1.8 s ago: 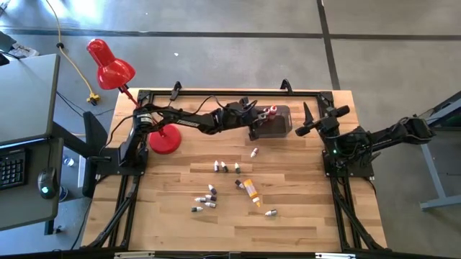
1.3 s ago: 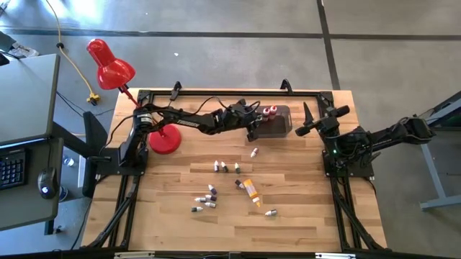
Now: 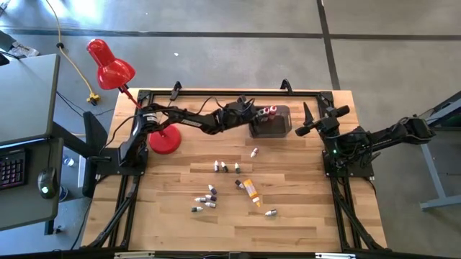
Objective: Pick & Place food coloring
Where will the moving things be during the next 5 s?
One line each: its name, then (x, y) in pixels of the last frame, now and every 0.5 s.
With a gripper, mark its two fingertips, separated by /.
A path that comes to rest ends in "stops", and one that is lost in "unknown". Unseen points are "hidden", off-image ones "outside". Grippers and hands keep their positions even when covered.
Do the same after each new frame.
robot's left gripper: (264, 108)/(267, 113) (262, 107)/(265, 112) (259, 105)/(262, 110) (259, 106)/(262, 111) (259, 106)/(262, 111) (258, 107)/(261, 111) (257, 105)/(262, 112) (260, 102)/(265, 110) (256, 121)/(257, 124) (258, 119)/(258, 119) (255, 118)/(255, 118)

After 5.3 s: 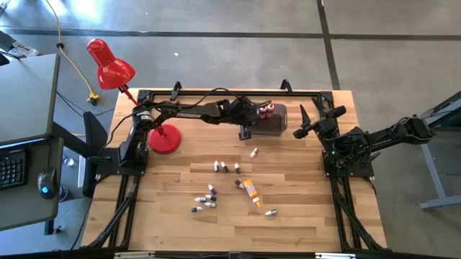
robot's left gripper: (255, 120)/(255, 120) (257, 118)/(257, 118) (256, 117)/(256, 118) (255, 116)/(255, 116) (252, 118)/(252, 118) (251, 115)/(251, 115) (252, 113)/(252, 113) (252, 113)/(252, 113) (225, 105)/(225, 105) (225, 133)/(225, 133) (228, 140)/(228, 140)
robot's right gripper: (301, 105)/(311, 99) (301, 105)/(311, 99) (301, 105)/(311, 99) (301, 105)/(311, 99) (301, 105)/(311, 99) (301, 105)/(311, 99) (301, 105)/(311, 99) (301, 105)/(311, 99) (287, 117)/(296, 108) (260, 141)/(263, 132) (252, 197)/(255, 189)

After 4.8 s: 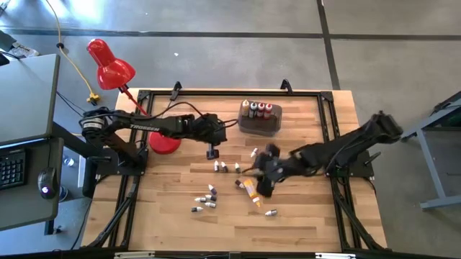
yellow food coloring bottle: (252, 192) (252, 192) hidden hidden hidden hidden (283, 167) (288, 176) (293, 186) (295, 190) (295, 190)
robot's left gripper: (227, 140)/(227, 140) (227, 140)/(227, 140) (227, 140)/(227, 140) (227, 140)/(227, 140) (226, 134)/(226, 134) (224, 123)/(224, 123) (231, 138)/(231, 138) stops
robot's right gripper: (250, 177)/(253, 168) (255, 203)/(260, 196) (254, 202)/(259, 195) (256, 202)/(260, 197) (279, 190)/(282, 185) (288, 164)/(291, 159) (280, 182)/(286, 180) (298, 194)/(304, 193) (300, 196)/(307, 195) (299, 197)/(308, 197) (295, 177)/(303, 175)

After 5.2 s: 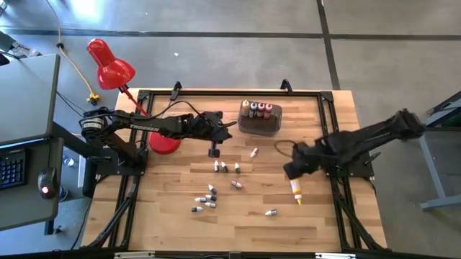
yellow food coloring bottle: (295, 190) (295, 190) (295, 190) (295, 190) (295, 190) (295, 189) (295, 188) (294, 187) hidden hidden (258, 165)
robot's left gripper: (232, 137)/(232, 137) (235, 134)/(235, 134) (237, 134)/(237, 134) (236, 132)/(236, 134) (237, 132)/(236, 134) (237, 132)/(237, 134) (238, 131)/(237, 133) (238, 131)/(237, 133) (238, 134)/(238, 136) (240, 148)/(240, 150) (247, 159)/(242, 168)
robot's right gripper: (291, 176)/(298, 174) (294, 198)/(301, 196) (295, 198)/(302, 195) (297, 201)/(305, 198) (298, 198)/(304, 195) (296, 198)/(301, 194) (294, 194)/(300, 190) (295, 194)/(300, 191) (290, 195)/(294, 192) (273, 192)/(277, 189) (252, 170)/(255, 170)

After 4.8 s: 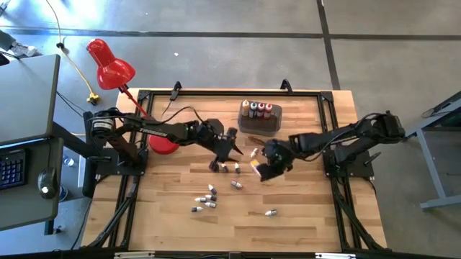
yellow food coloring bottle: (260, 168) (255, 160) (251, 153) (249, 151) (250, 146) (252, 139) (253, 136) (253, 136) (253, 135) (255, 132) (263, 125)
robot's left gripper: (243, 156)/(239, 163) (253, 148)/(249, 159) (252, 147)/(250, 154) (250, 146)/(249, 152) (255, 141)/(255, 148) (257, 136)/(257, 143) (258, 135)/(258, 141) (258, 135)/(259, 141) (258, 134)/(259, 140) (257, 131)/(258, 140) (253, 128)/(255, 141)
robot's right gripper: (261, 181)/(264, 180) (248, 164)/(251, 165) (245, 161)/(248, 161) (248, 165)/(249, 165) (260, 145)/(262, 140) (261, 144)/(263, 137) (256, 136)/(257, 129) (248, 134)/(249, 127) (248, 135)/(249, 128) (249, 131)/(251, 126) (265, 112)/(269, 109)

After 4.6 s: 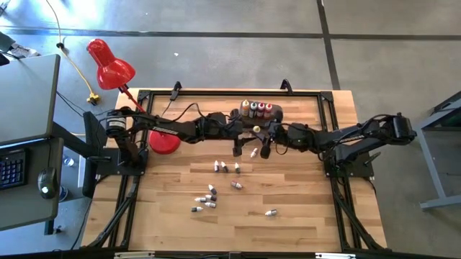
yellow food coloring bottle: (256, 132) (265, 124) (274, 116) (280, 111) stops
robot's right gripper: (250, 129)/(253, 124) (266, 109)/(270, 106) (273, 105)/(277, 103) (277, 106)/(281, 104) (276, 106)/(280, 103) (277, 105)/(281, 102) (279, 100)/(283, 97) (278, 102)/(284, 99) (278, 98)/(284, 94) (268, 116)/(270, 112) (276, 121)/(276, 121)

